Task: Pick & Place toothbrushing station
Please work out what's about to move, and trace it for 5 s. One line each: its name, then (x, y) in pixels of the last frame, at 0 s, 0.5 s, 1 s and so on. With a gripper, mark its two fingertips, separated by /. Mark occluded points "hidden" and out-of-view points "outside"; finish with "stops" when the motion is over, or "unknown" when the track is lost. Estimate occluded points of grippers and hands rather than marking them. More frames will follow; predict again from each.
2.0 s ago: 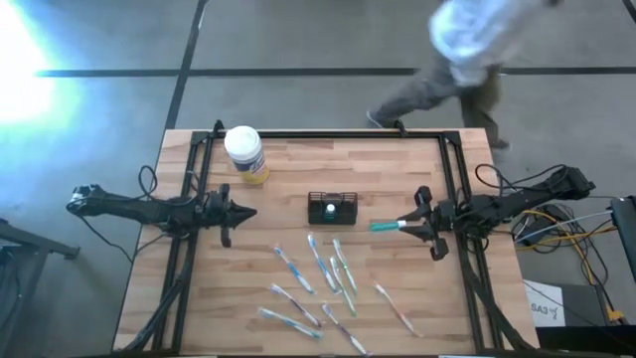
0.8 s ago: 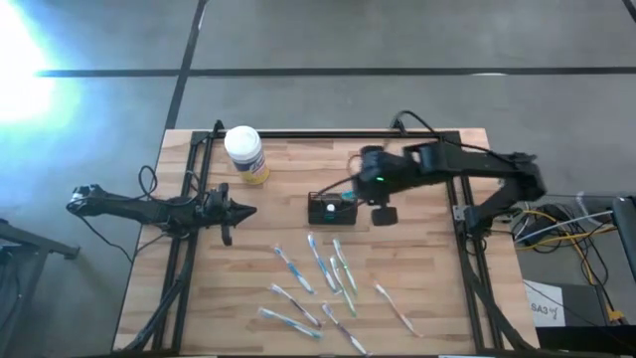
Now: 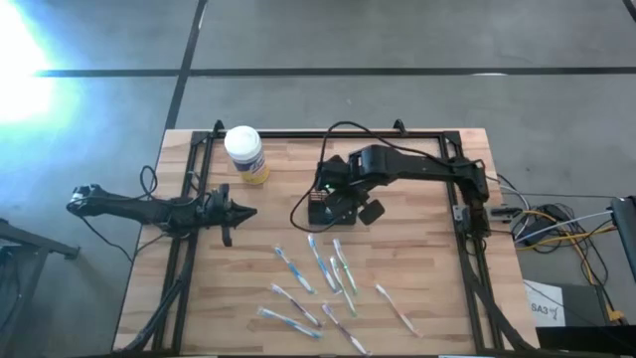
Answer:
robot's right gripper: (345, 200)/(342, 195) (344, 205)/(339, 201) (340, 212)/(336, 208) (340, 211)/(335, 207) (340, 207)/(336, 203) (342, 208)/(337, 204) (343, 205)/(339, 201) (345, 203)/(341, 200) (346, 203)/(341, 200) (344, 207)/(340, 204) (341, 212)/(336, 209)

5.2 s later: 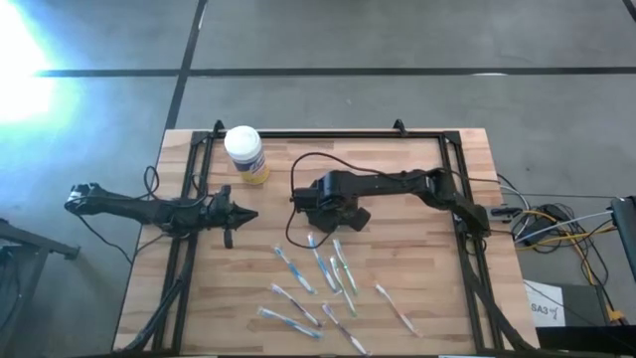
robot's left gripper: (258, 215)/(258, 216) (258, 215)/(258, 216) (258, 215)/(258, 216) (258, 215)/(258, 216) (258, 215)/(258, 216) (258, 214)/(258, 215) (260, 216)/(260, 216) (278, 219)/(278, 219) (304, 226)/(304, 226) (306, 226)/(306, 226) (305, 220)/(305, 220)
robot's right gripper: (341, 213)/(336, 210) (341, 212)/(336, 208) (342, 212)/(335, 207) (343, 209)/(336, 203) (337, 204)/(333, 198) (359, 204)/(359, 204) (379, 201)/(379, 201) (385, 197)/(385, 197) (374, 206)/(374, 206) (363, 213)/(363, 213) (355, 219)/(355, 219)

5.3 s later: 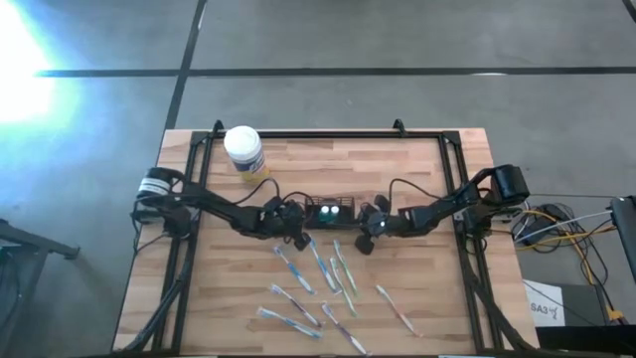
robot's left gripper: (308, 219)/(308, 219) (308, 219)/(308, 219) (306, 216)/(306, 217) (297, 230)/(297, 231) (290, 236)/(290, 237) (271, 232)/(271, 233) (266, 243)/(266, 244) stops
robot's right gripper: (353, 225)/(353, 224) (353, 225)/(353, 225) (360, 221)/(361, 221) (373, 214)/(373, 214) (380, 224)/(380, 224) (374, 230)/(374, 230) (383, 247)/(383, 247) (370, 255)/(371, 254) (348, 257)/(353, 247) (339, 258)/(346, 248) (337, 263)/(344, 253)

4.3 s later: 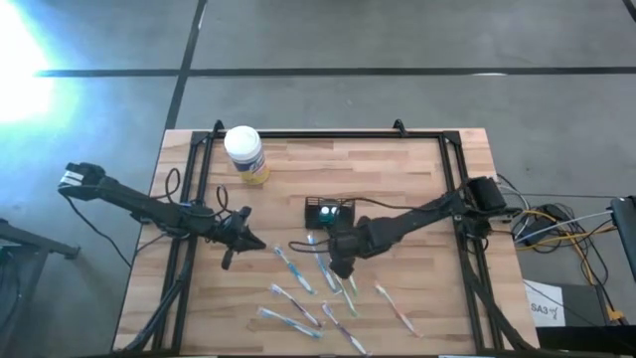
green toothbrush: (345, 266) (345, 266) (340, 260) (333, 249) (333, 237) (364, 221) (396, 215) (394, 210) (369, 200) (353, 192) (346, 192)
robot's left gripper: (266, 246)/(265, 247) (265, 247)/(265, 248) (265, 247)/(265, 248) (265, 247)/(265, 248) (265, 246)/(265, 247) (266, 246)/(265, 247) (266, 246)/(265, 247) (269, 229)/(269, 230) stops
robot's right gripper: (341, 255)/(347, 245) (337, 261)/(344, 252) (340, 262)/(344, 256) (335, 264)/(336, 264) (330, 242)/(330, 241) (366, 220)/(366, 219) (396, 218)/(396, 217) (399, 214)/(399, 213) (367, 202)/(367, 200) (351, 189)/(352, 188) (344, 190)/(345, 189)

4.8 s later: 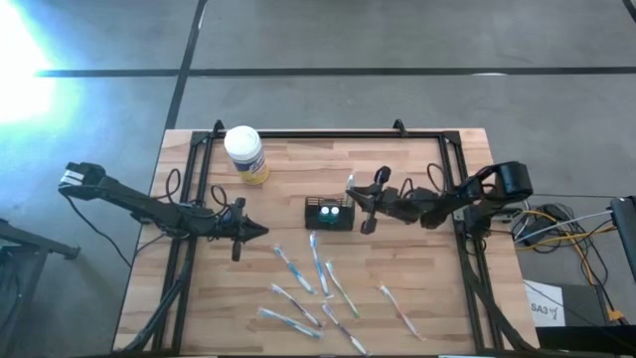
robot's right gripper: (347, 189)/(347, 188) (340, 194)/(340, 193) (339, 197)/(339, 196) (338, 200)/(340, 195) (340, 201)/(343, 191) (373, 203)/(375, 194) (389, 207)/(389, 203) (384, 210)/(384, 210) (350, 220)/(350, 220) (308, 250)/(308, 250) (292, 267)/(292, 267)

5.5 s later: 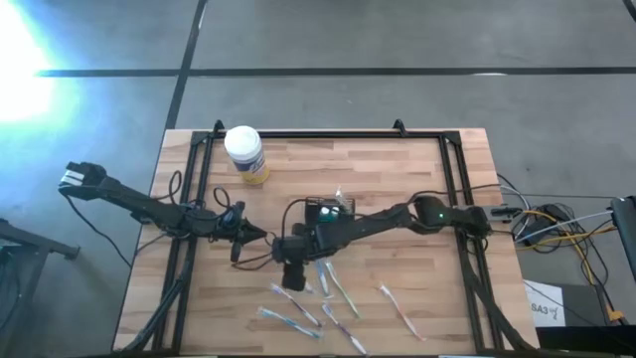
blue toothbrush: (294, 270) (290, 268) (285, 267) (284, 266) (303, 265) (324, 252) (315, 243) (314, 241) (314, 240) stops
robot's left gripper: (267, 233)/(267, 234) (266, 240)/(266, 241) (266, 239)/(266, 240) (267, 238)/(266, 239) (266, 241)/(266, 242) (271, 229)/(270, 230) (292, 222)/(290, 238) (305, 224)/(304, 241) (310, 228)/(308, 244) (309, 235)/(309, 236) (300, 228)/(300, 229)
robot's right gripper: (285, 269)/(287, 258) (288, 274)/(292, 262) (289, 267)/(289, 266) (281, 263)/(281, 263) (305, 261)/(305, 261) (322, 252)/(322, 252) (316, 241)/(316, 241) (316, 239)/(316, 238) (315, 237)/(315, 237) (315, 237)/(315, 237) (325, 234)/(324, 230)

